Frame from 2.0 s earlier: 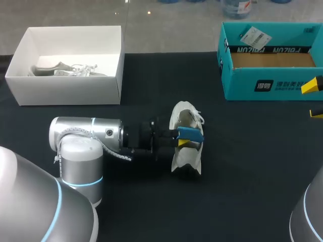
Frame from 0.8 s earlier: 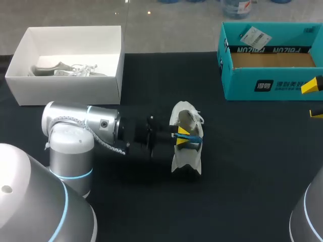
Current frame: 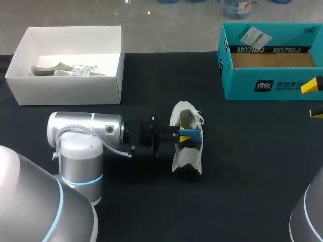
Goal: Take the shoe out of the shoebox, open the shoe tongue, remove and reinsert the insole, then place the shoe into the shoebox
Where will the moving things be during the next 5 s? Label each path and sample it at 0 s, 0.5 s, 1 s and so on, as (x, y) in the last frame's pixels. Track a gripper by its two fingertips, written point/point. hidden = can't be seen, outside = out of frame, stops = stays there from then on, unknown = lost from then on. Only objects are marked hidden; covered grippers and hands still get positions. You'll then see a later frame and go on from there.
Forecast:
robot's left gripper: (191, 135)/(191, 137) (191, 124)/(191, 137) (188, 132)/(187, 142) (188, 135)/(188, 137) (188, 133)/(188, 136) (187, 131)/(186, 143) (188, 140)/(187, 142) (189, 137)/(189, 139) (190, 128)/(189, 139) (185, 136)/(184, 143) (187, 142)/(187, 143)

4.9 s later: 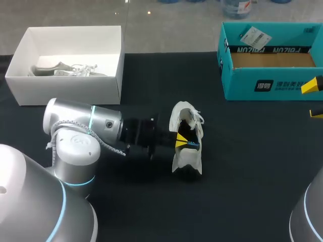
robot's left gripper: (186, 142)/(186, 143) (189, 142)/(189, 143) (191, 131)/(188, 143) (185, 122)/(185, 122) (181, 120)/(181, 121) (184, 122)/(183, 122) (190, 130)/(189, 130) (190, 139)/(189, 139) (189, 151)/(189, 151) (189, 144)/(188, 144) (188, 153)/(187, 153)

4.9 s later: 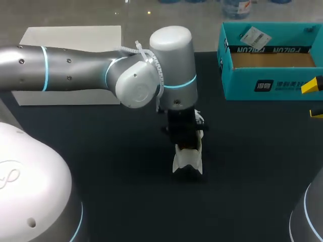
robot's left gripper: (188, 152)/(188, 152) (189, 154)/(189, 154) (191, 146)/(190, 146) (190, 150)/(190, 150) (189, 134)/(189, 134) (197, 133)/(180, 133) (201, 132)/(175, 132) (202, 132)/(176, 131) (200, 131)/(177, 131) (197, 131)/(178, 131) (194, 132)/(177, 132)

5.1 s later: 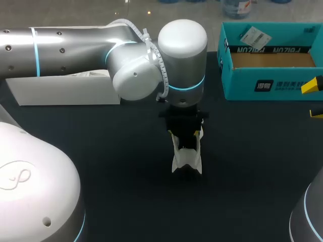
robot's left gripper: (193, 132)/(175, 132) (199, 133)/(173, 133) (203, 119)/(176, 119) (196, 101)/(184, 101) (184, 116)/(184, 116) (185, 114)/(185, 114) (186, 124)/(186, 124) (187, 117)/(187, 117) (188, 117)/(188, 117) (190, 126)/(190, 126) (189, 132)/(189, 132)

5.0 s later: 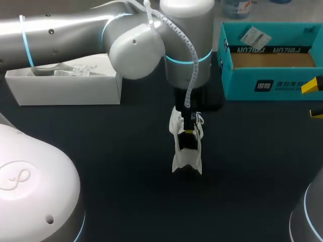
white sneaker: (187, 140) (187, 140) (187, 140) (187, 140) (187, 140) (187, 139) (186, 133) (185, 123) (189, 107) (188, 96) (187, 85)
robot's left gripper: (189, 132)/(189, 132) (185, 134)/(185, 134) (186, 139)/(187, 154) (190, 144)/(190, 167) (190, 149)/(190, 171) (188, 154)/(188, 175) (188, 164)/(188, 170) (191, 155)/(192, 159) (191, 136)/(191, 140) (192, 112)/(192, 116) (191, 111)/(191, 116)

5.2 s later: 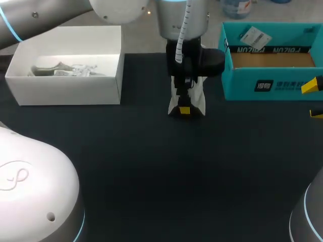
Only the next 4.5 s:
white sneaker: (187, 81) (165, 60) (127, 38) (93, 22) (67, 10) (52, 4) (45, 3) (48, 5) (54, 5) (68, 8)
robot's left gripper: (187, 109)/(187, 114) (157, 87)/(155, 91) (119, 64)/(117, 67) (81, 48)/(79, 51) (51, 32)/(49, 35) (36, 24)/(33, 26) (32, 22)/(30, 25) (35, 23)/(33, 25) stops

